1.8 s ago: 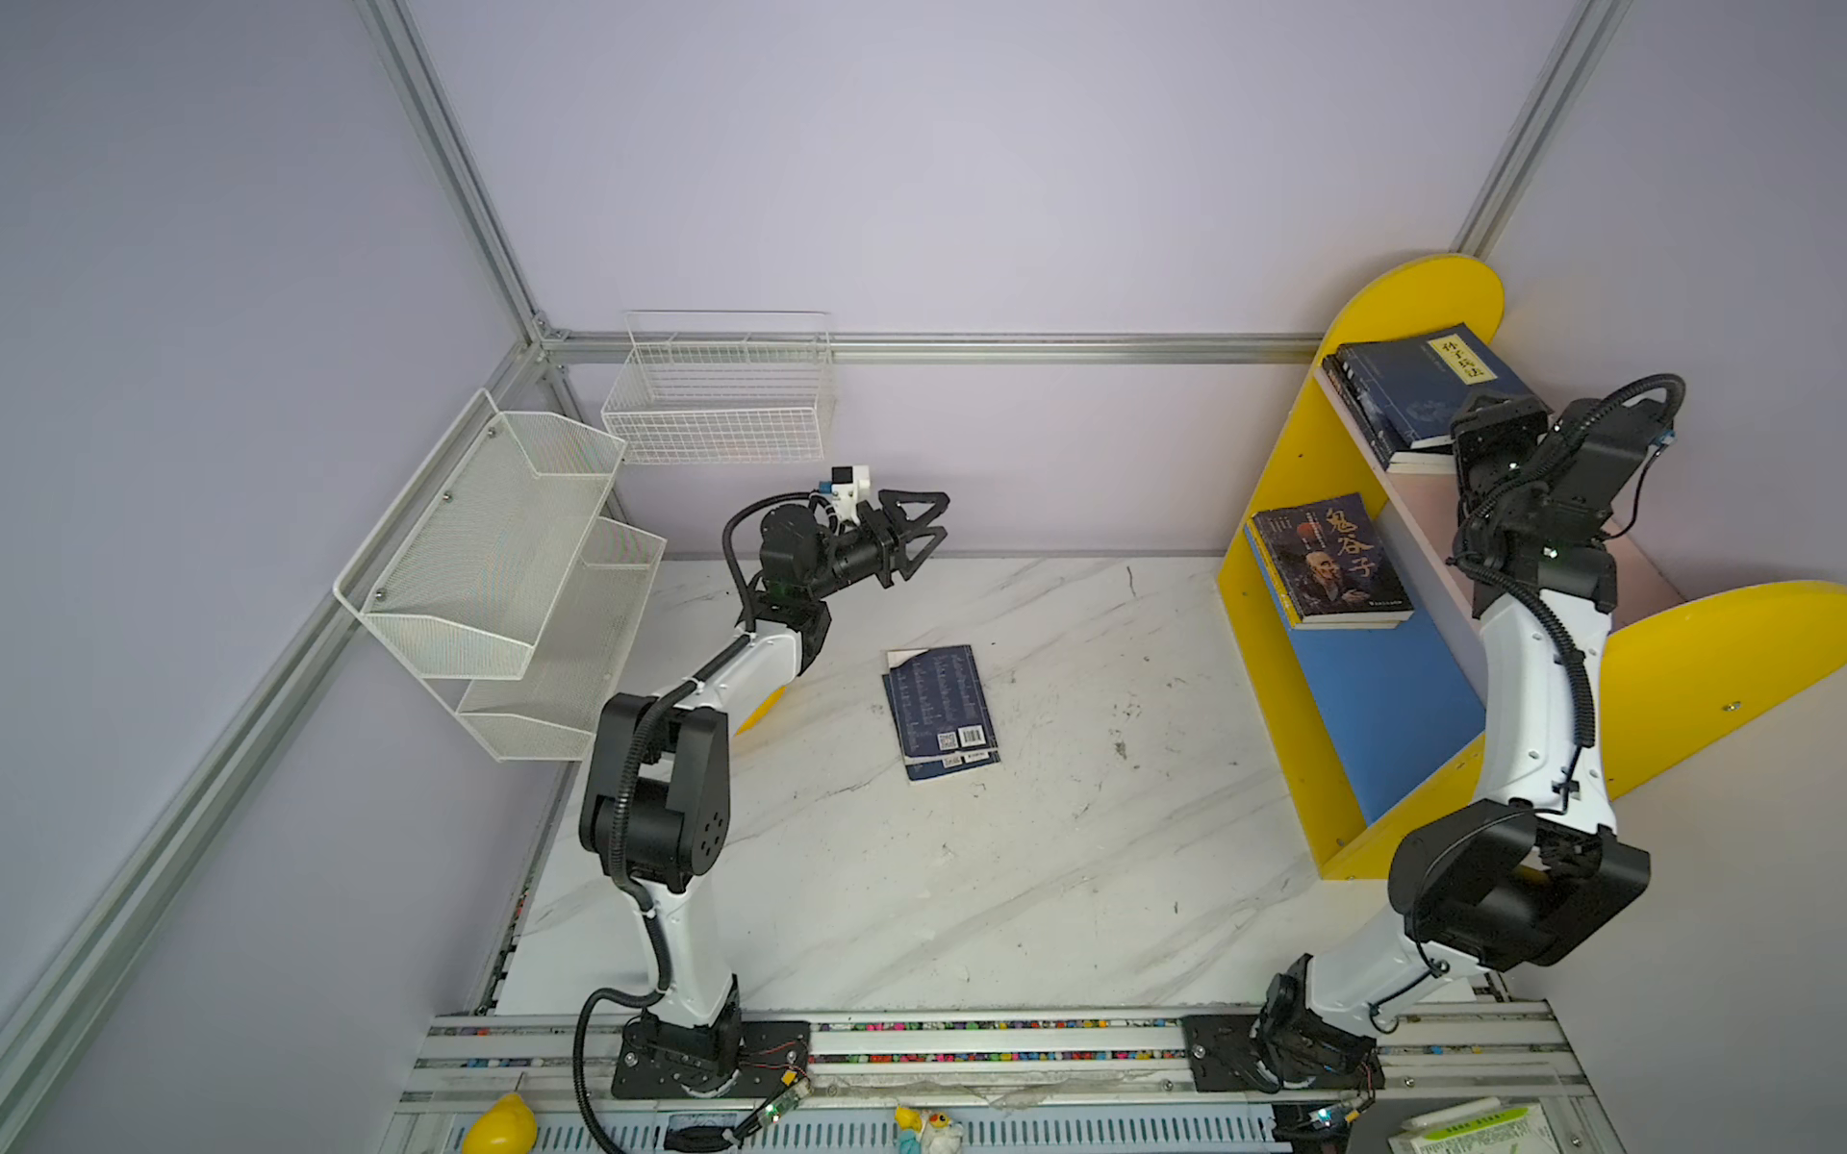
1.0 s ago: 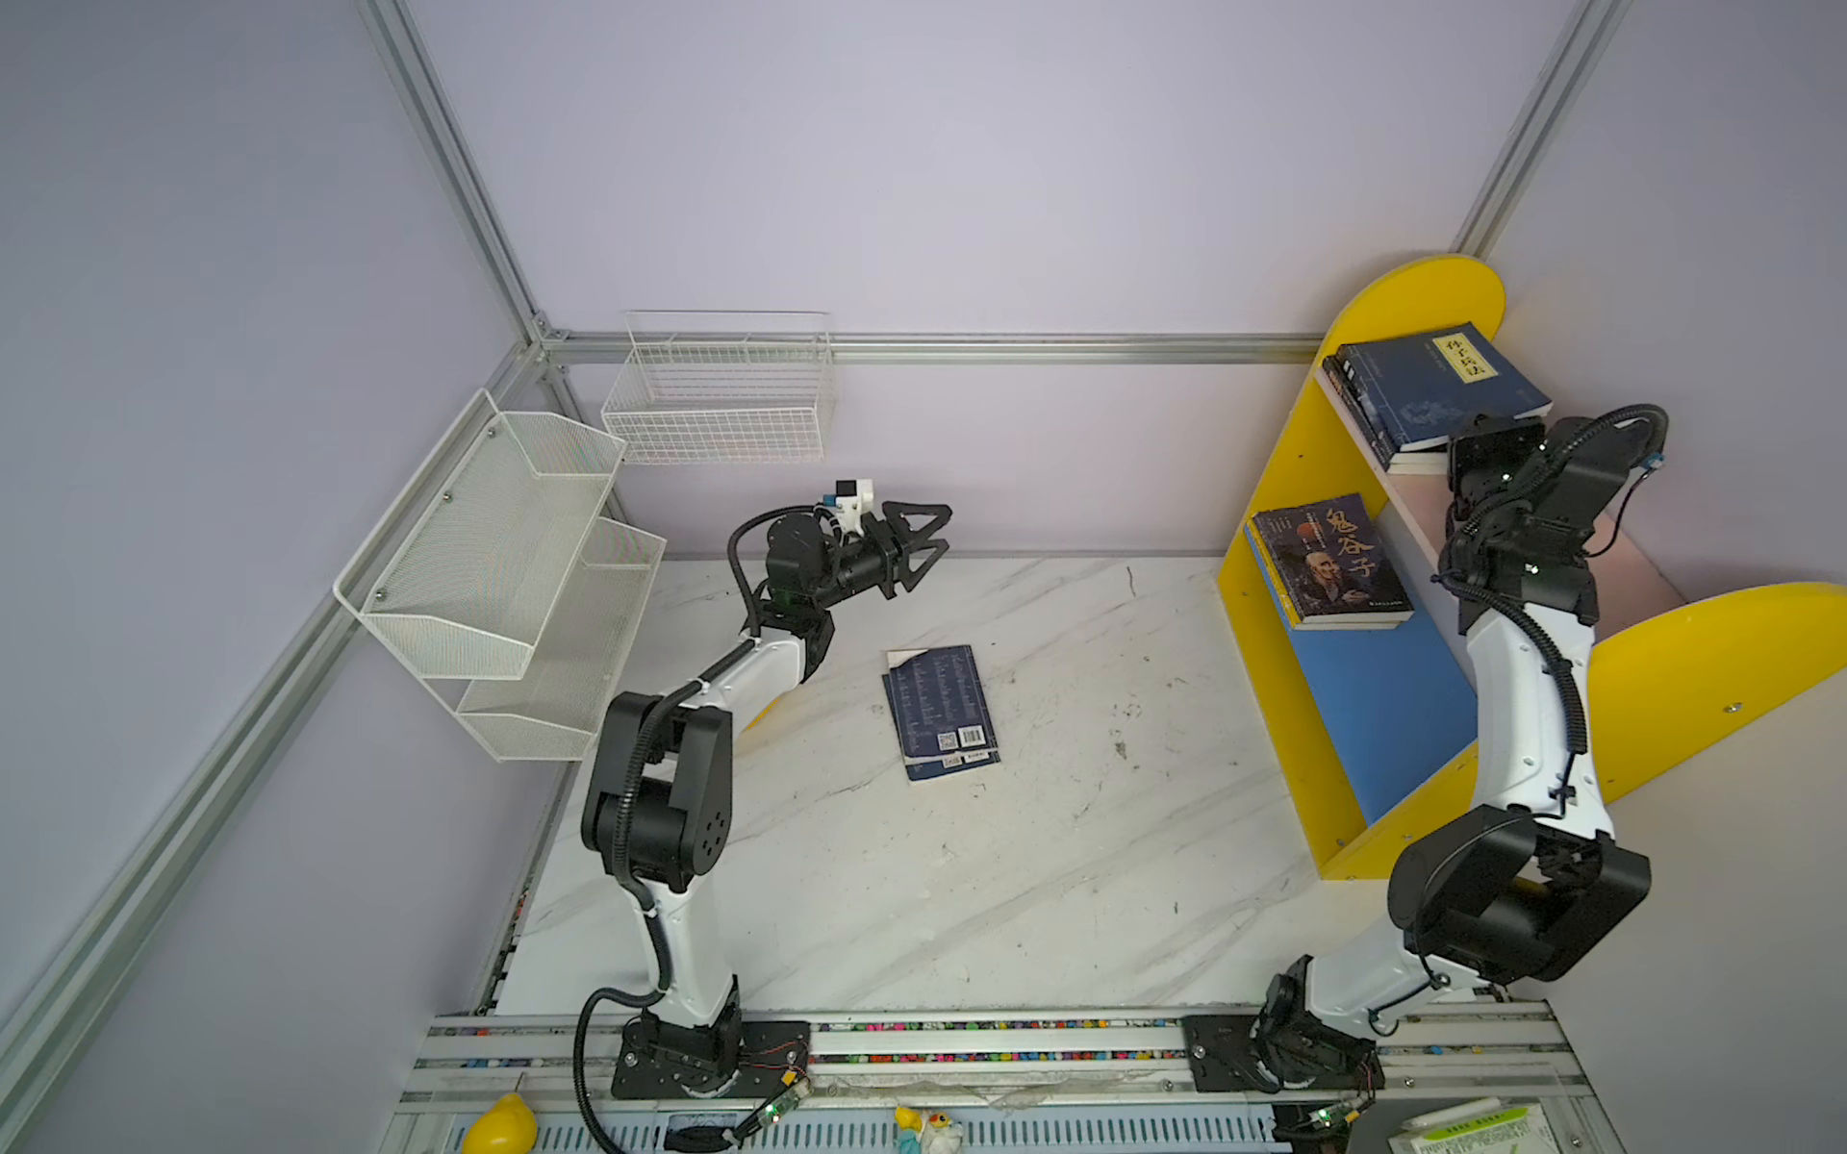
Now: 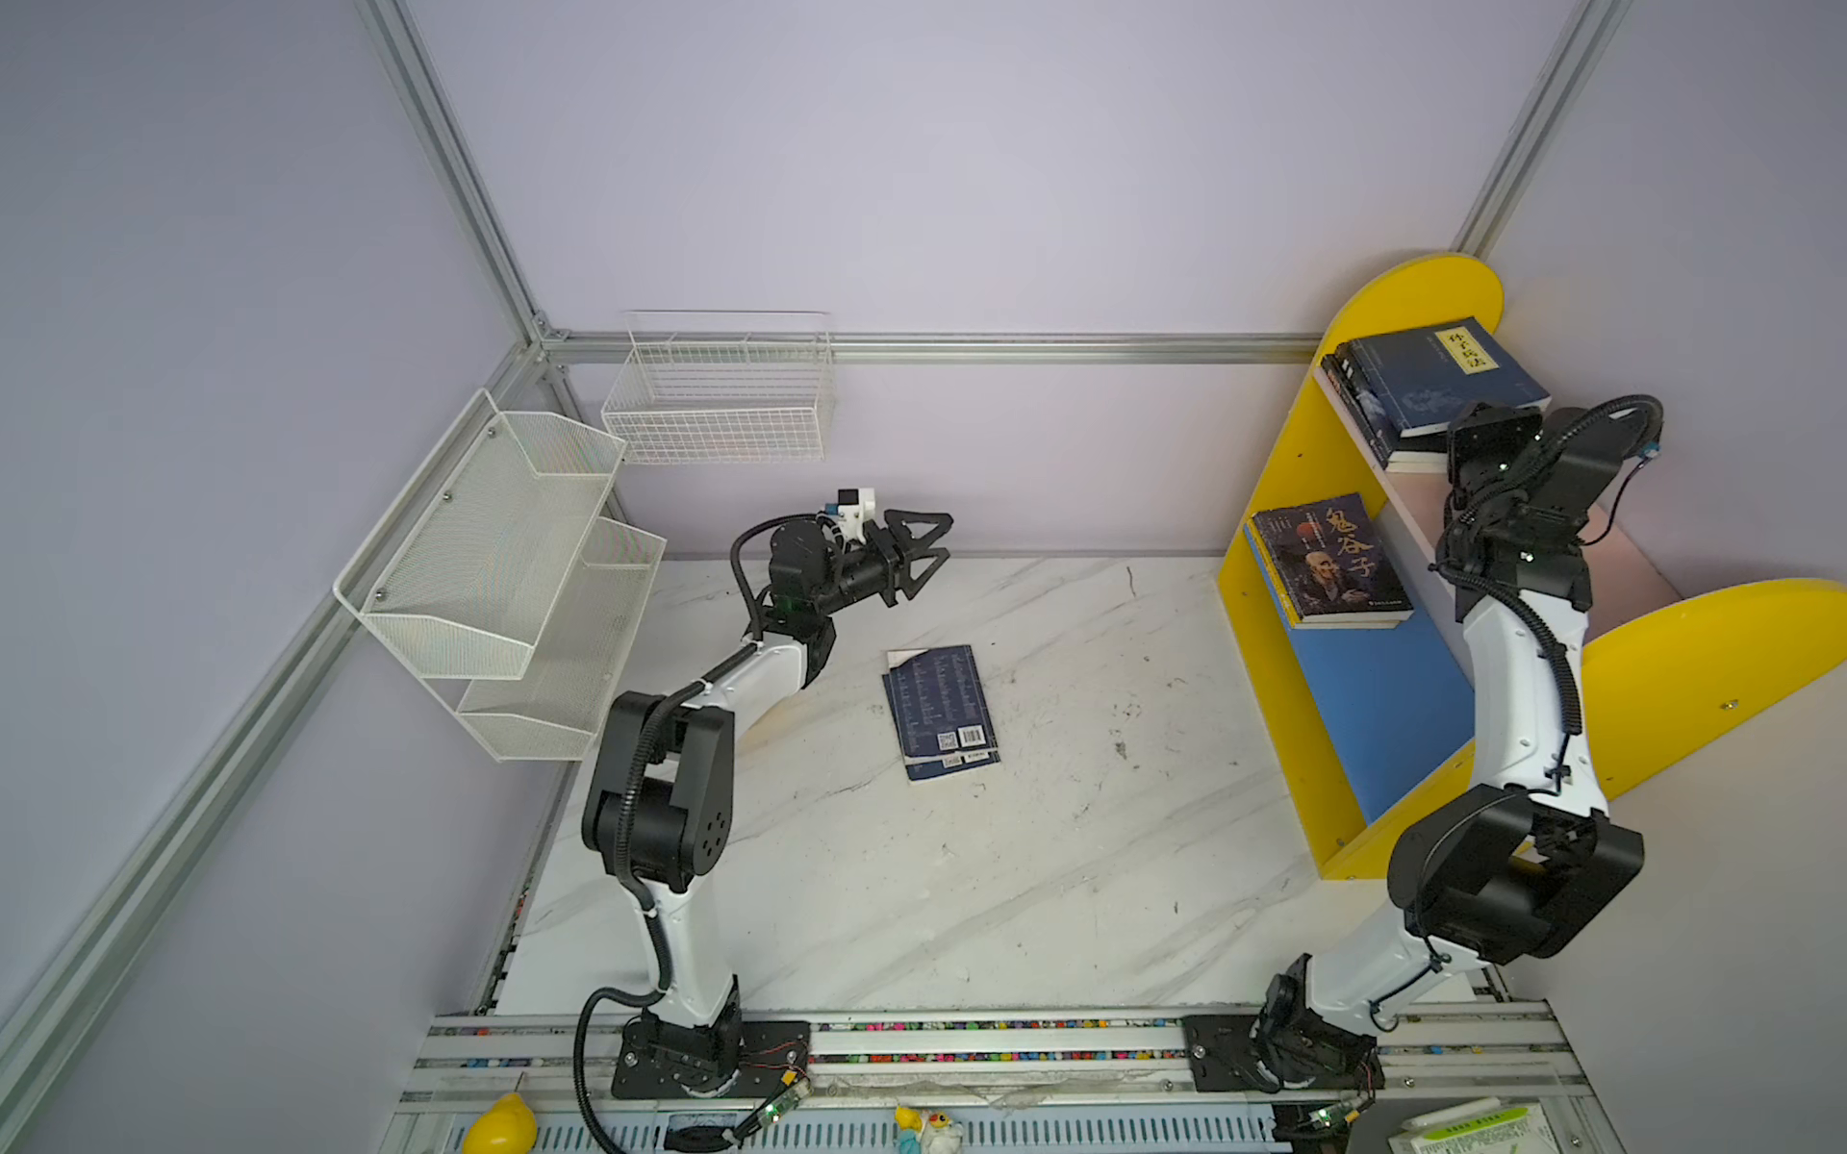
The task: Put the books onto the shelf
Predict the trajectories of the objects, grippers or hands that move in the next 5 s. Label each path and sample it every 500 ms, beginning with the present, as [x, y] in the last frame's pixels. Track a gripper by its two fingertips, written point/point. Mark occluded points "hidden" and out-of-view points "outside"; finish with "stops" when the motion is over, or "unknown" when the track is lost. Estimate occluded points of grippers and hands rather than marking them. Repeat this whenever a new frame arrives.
robot's right gripper: [1478, 397]/[1477, 412] [1470, 390]/[1471, 402] [1468, 397]/[1468, 406] [1471, 398]/[1471, 407] [1469, 380]/[1468, 408] [1465, 360]/[1472, 416] [1451, 360]/[1464, 421] [1457, 370]/[1478, 436] [1458, 377]/[1484, 442] [1454, 358]/[1475, 423] [1456, 403]/[1462, 424]

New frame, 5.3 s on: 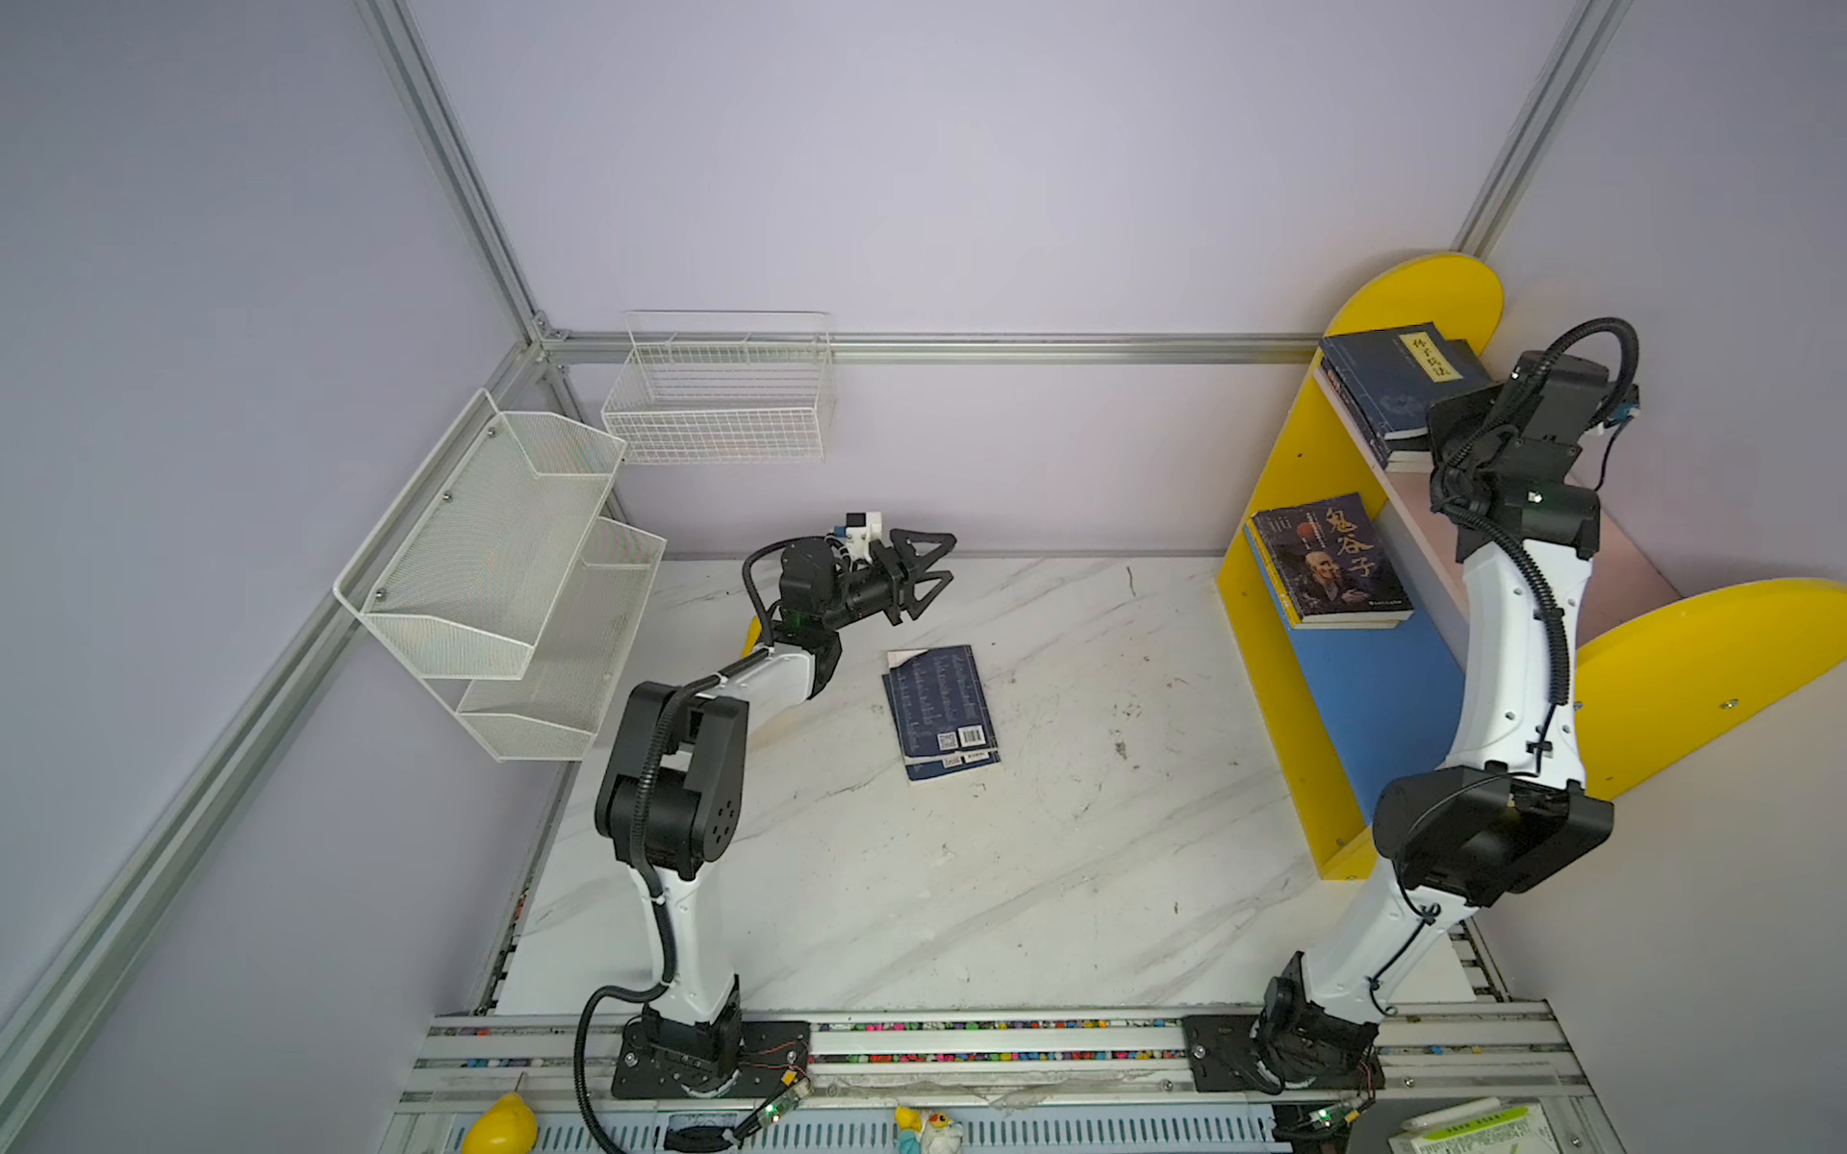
dark purple-navy book: [938, 704] [938, 704] [938, 704] [938, 704] [938, 704] [938, 704] [938, 704] [934, 700] [930, 696] [935, 671] [935, 666]
robot's left gripper: [952, 574]/[955, 540] [952, 573]/[955, 540] [953, 573]/[955, 540] [953, 570]/[955, 538] [953, 577]/[955, 545] [944, 594]/[951, 559] [868, 678]/[897, 648] [879, 736]/[907, 707] [895, 732]/[920, 702] [920, 709]/[938, 680] [917, 703]/[926, 687]
robot's right gripper: [1456, 406]/[1457, 414] [1485, 416]/[1486, 425] [1478, 372]/[1497, 447] [1466, 369]/[1495, 451] [1451, 374]/[1473, 454] [1416, 334]/[1466, 406] [1013, 576]/[1075, 589] [964, 680]/[1001, 690] [953, 691]/[973, 698] [924, 662]/[938, 669] [956, 632]/[975, 638]

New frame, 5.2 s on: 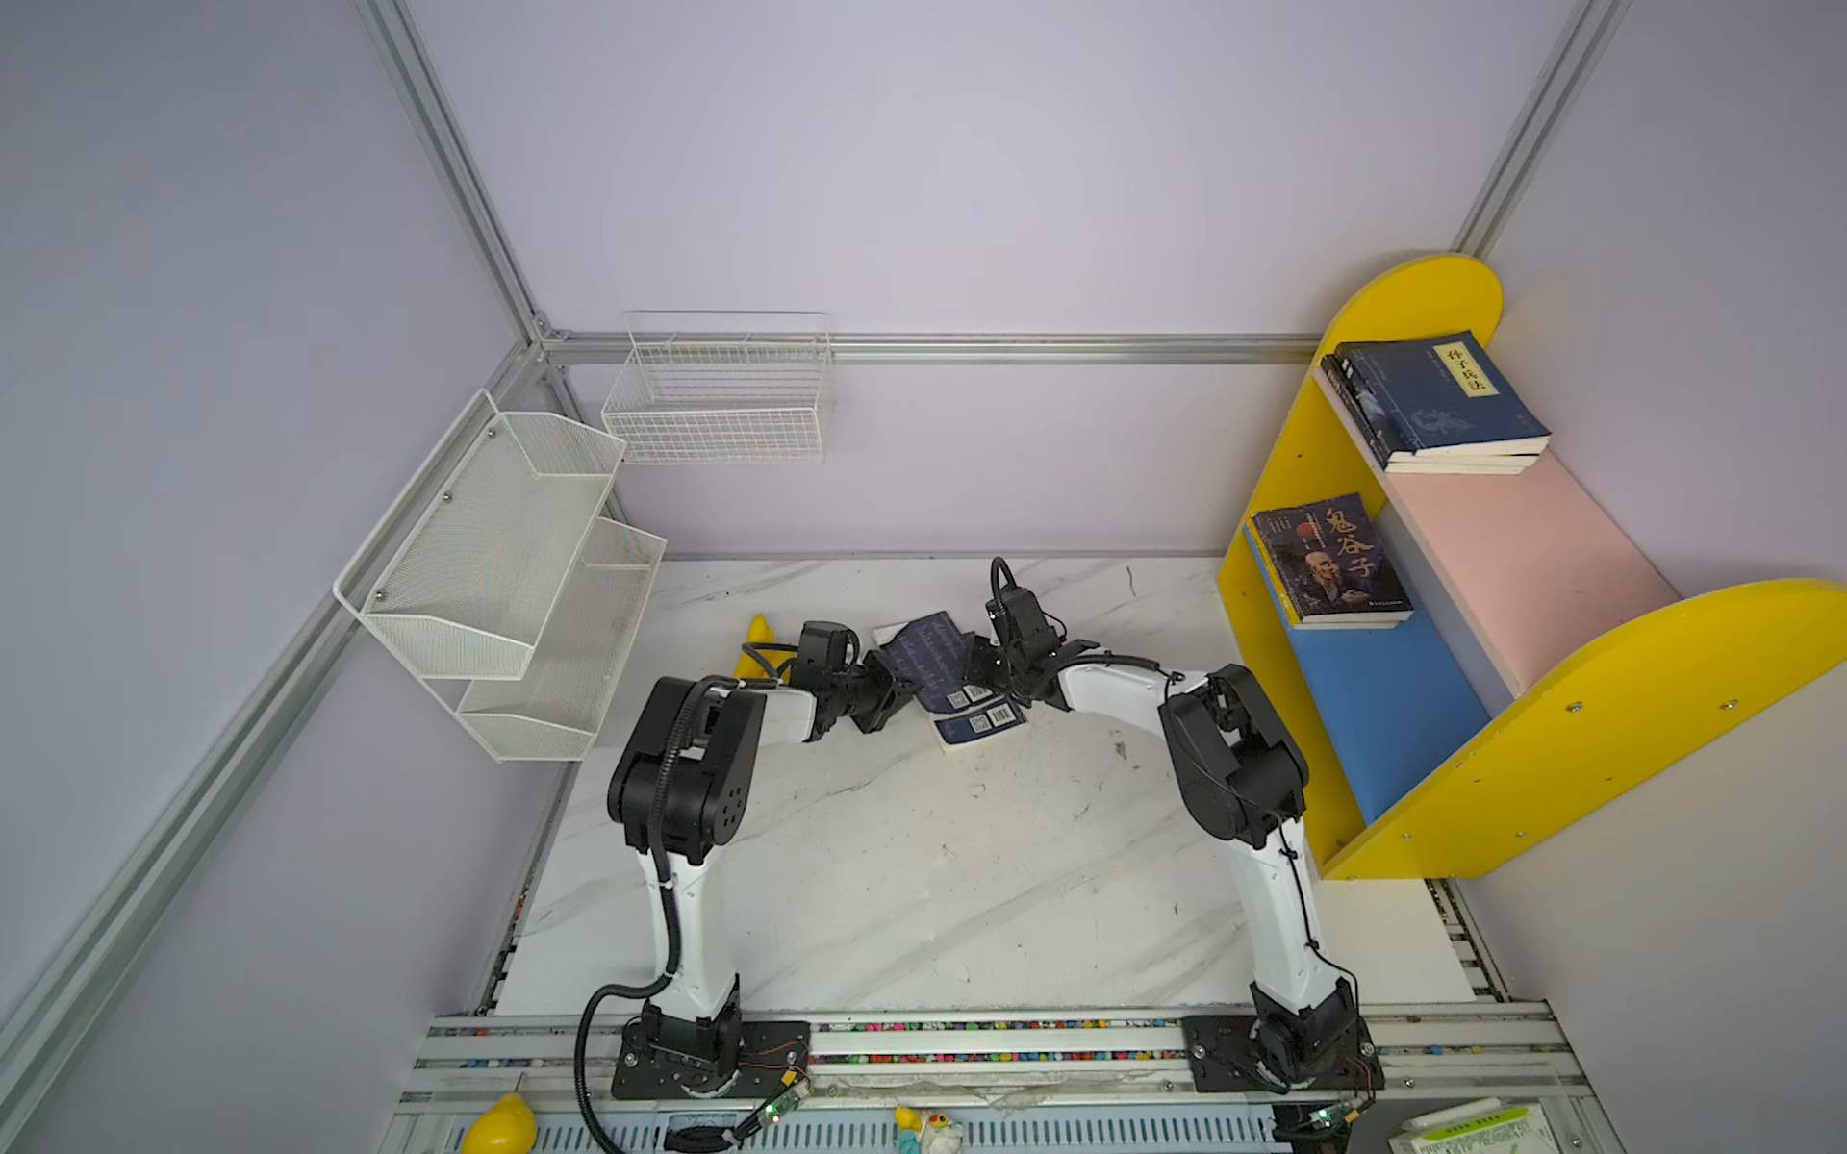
dark purple-navy book: [935, 664] [928, 668] [933, 614] [943, 625] [944, 641] [960, 662] [1009, 680] stops
robot's left gripper: [918, 688]/[920, 686] [905, 689]/[906, 686] [912, 620]/[914, 617] [921, 636]/[923, 634] [924, 631]/[930, 625] [886, 584]/[909, 556] [900, 645]/[916, 611] [963, 696]/[984, 667] [964, 698]/[987, 672] [981, 687]/[997, 666] [985, 683]/[996, 668]
robot's right gripper: [957, 662]/[976, 666] [952, 641]/[987, 645] [909, 686]/[973, 652] [932, 695]/[979, 666] [938, 679]/[950, 672] [992, 635]/[1002, 636] [1019, 634]/[1037, 647] [1035, 630]/[1063, 646] [1030, 668]/[1050, 678] [999, 667]/[1019, 677] [1042, 659]/[1063, 668]

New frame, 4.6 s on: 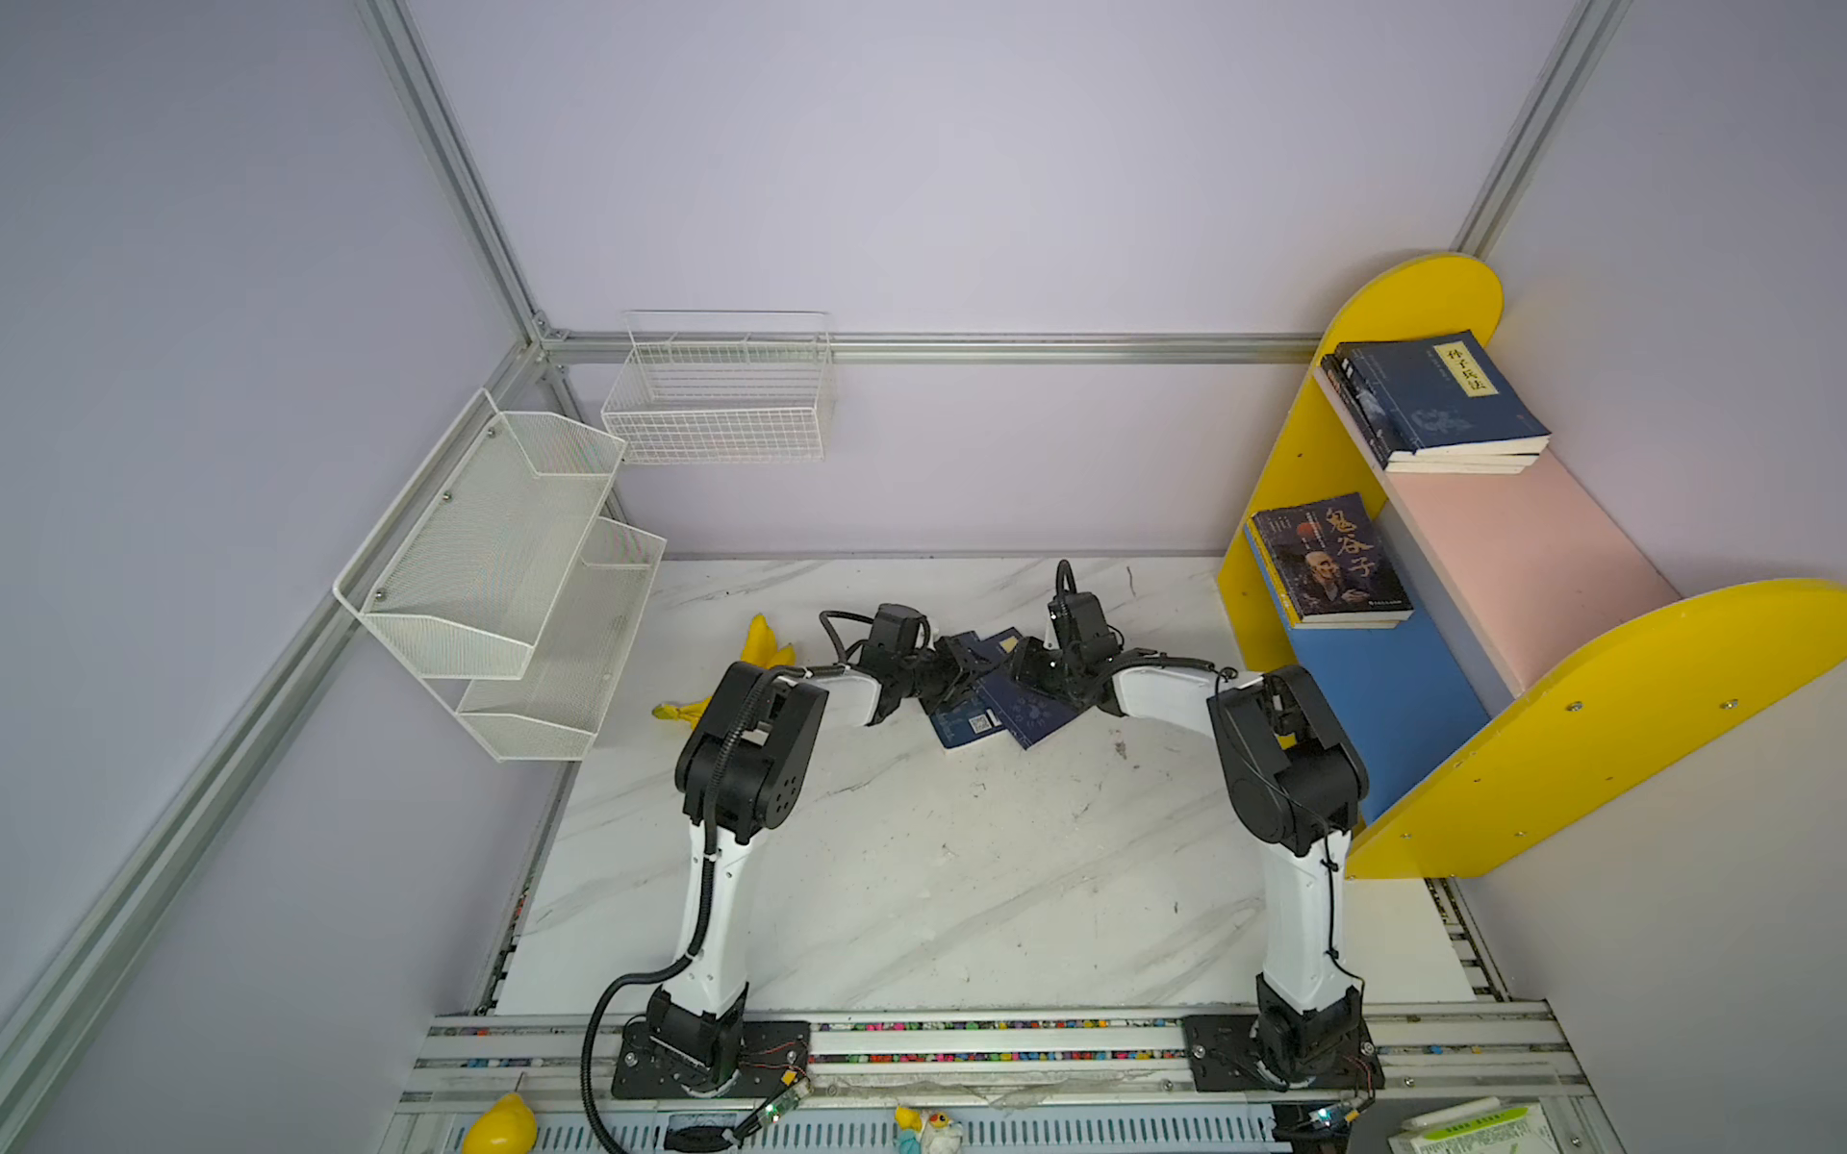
dark purple-navy book: [1022, 687] [1022, 687] [1003, 684] [987, 624] [991, 575] [996, 558] [1060, 549] [1196, 547] [1281, 549] [1320, 540] [1335, 531]
robot's left gripper: [981, 687]/[997, 666] [986, 681]/[996, 667] [984, 673]/[986, 670] [971, 610]/[973, 607] [976, 555]/[978, 552] [978, 535]/[979, 531] [975, 541]/[981, 510] [876, 562]/[897, 521] [874, 575]/[896, 535] [884, 577]/[901, 537] [889, 577]/[903, 537]
robot's right gripper: [1000, 664]/[1022, 673] [1041, 659]/[1061, 667] [1013, 683]/[1031, 690] [1028, 635]/[1069, 666] [1041, 604]/[1045, 640] [1010, 595]/[1009, 609] [1051, 587]/[1051, 592] [1210, 576]/[1210, 583] [1283, 578]/[1284, 585] [1313, 566]/[1313, 573] [1332, 546]/[1332, 552]

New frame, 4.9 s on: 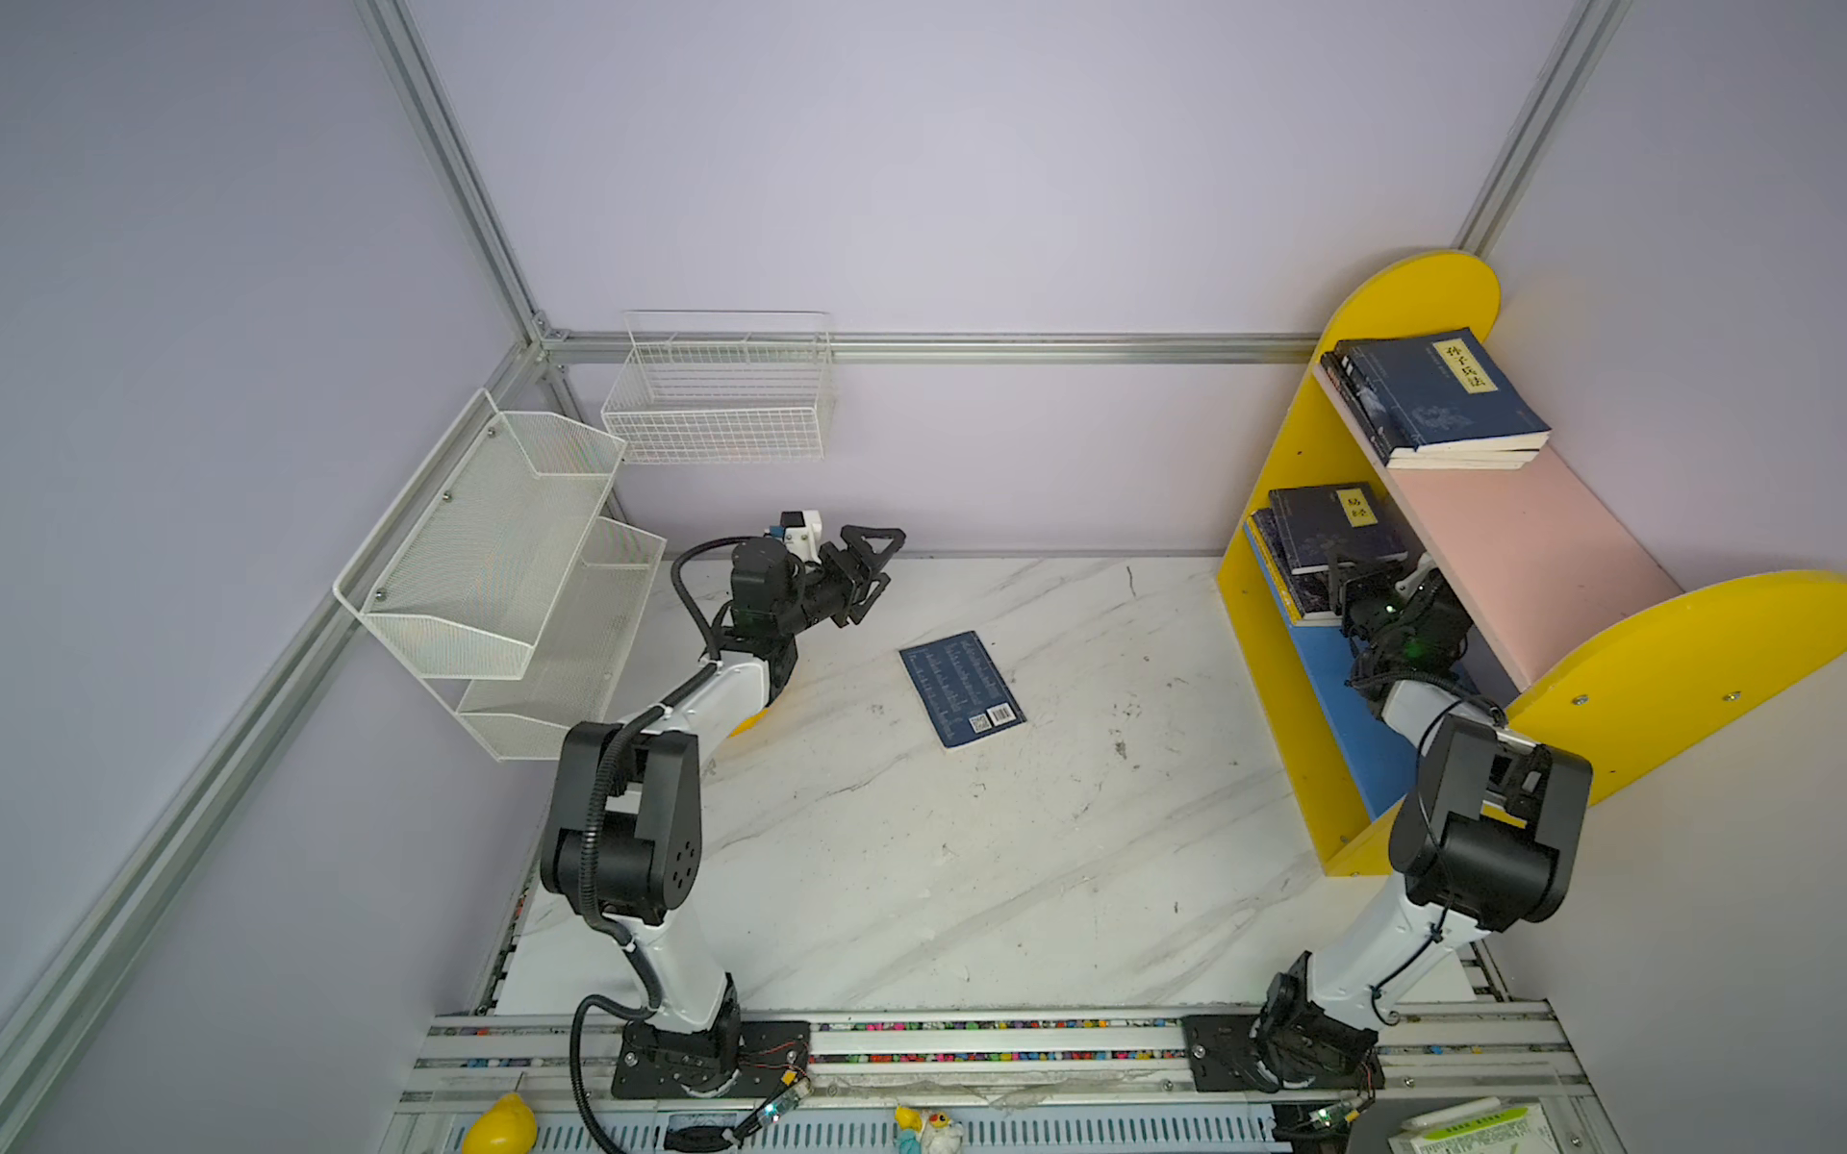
robot's left gripper: [888, 575]/[902, 535] [890, 579]/[903, 539] [890, 585]/[903, 545] [891, 585]/[903, 545] [896, 592]/[909, 551] [900, 593]/[913, 552] [904, 594]/[916, 553] [906, 598]/[917, 557] [907, 597]/[918, 556] [906, 602]/[918, 560] [880, 660]/[907, 617]
robot's right gripper: [1332, 550]/[1332, 556] [1334, 557]/[1334, 563] [1333, 567]/[1333, 573] [1339, 567]/[1340, 573] [1329, 556]/[1331, 562] [1330, 555]/[1333, 569] [1353, 552]/[1359, 586] [1358, 559]/[1364, 590] [1358, 549]/[1363, 580] [1369, 563]/[1375, 607] [1150, 551]/[1174, 583]

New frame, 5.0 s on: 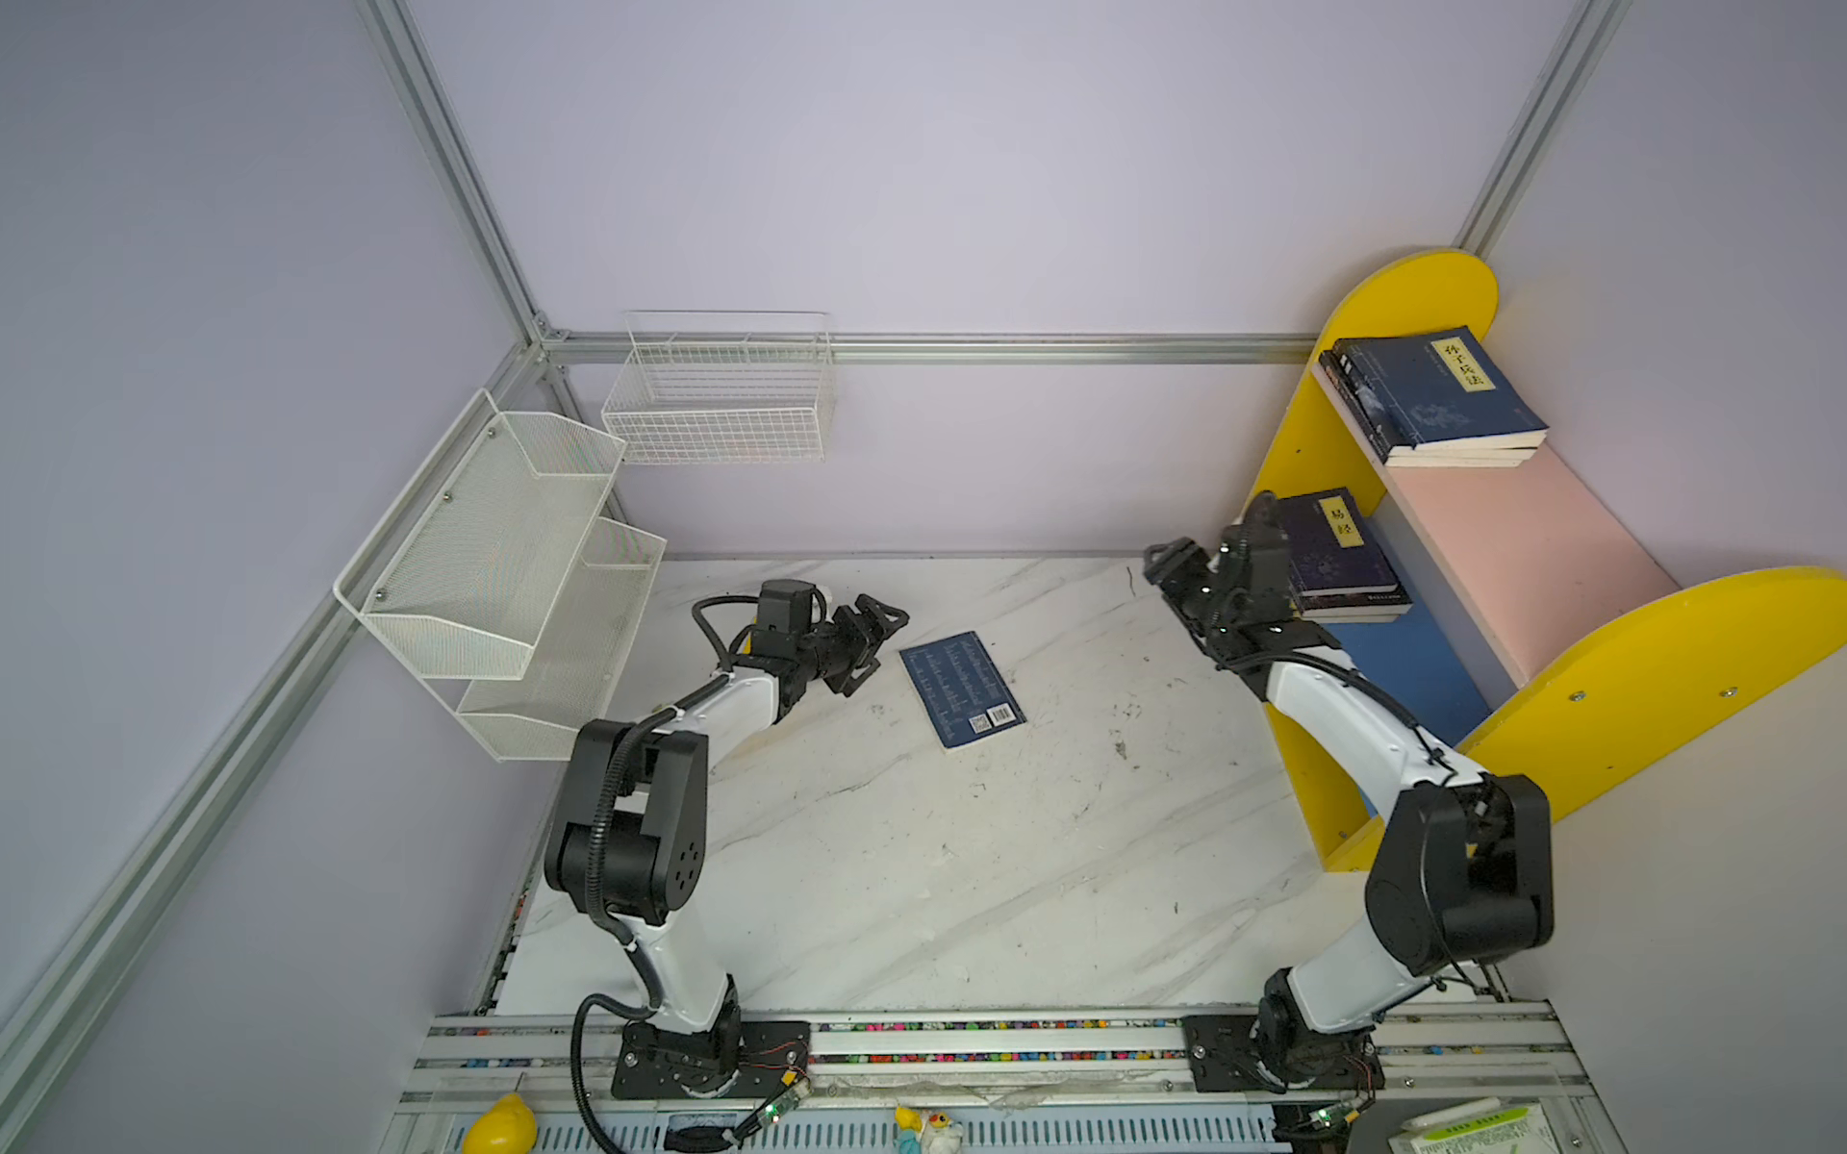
thin blue book: [961, 690] [961, 690] [952, 688] [950, 678] [1010, 586] [993, 635] [982, 648] [971, 661] [964, 672] [949, 649] [923, 586]
robot's left gripper: [880, 660]/[907, 617] [884, 706]/[914, 666] [911, 712]/[937, 675] [919, 700]/[941, 663] [909, 699]/[935, 659] [907, 598]/[935, 557] [905, 651]/[935, 609] [914, 670]/[939, 634] [936, 655]/[939, 650] [917, 634]/[919, 630] [893, 571]/[895, 567]
robot's right gripper: [1150, 551]/[1174, 583] [971, 662]/[1001, 672] [956, 679]/[982, 689] [943, 683]/[951, 694] [1000, 611]/[1006, 613] [1010, 661]/[1016, 657] [987, 695]/[991, 689] [974, 698]/[978, 693] [977, 688]/[981, 683] [945, 721]/[979, 688] [990, 663]/[1037, 665]

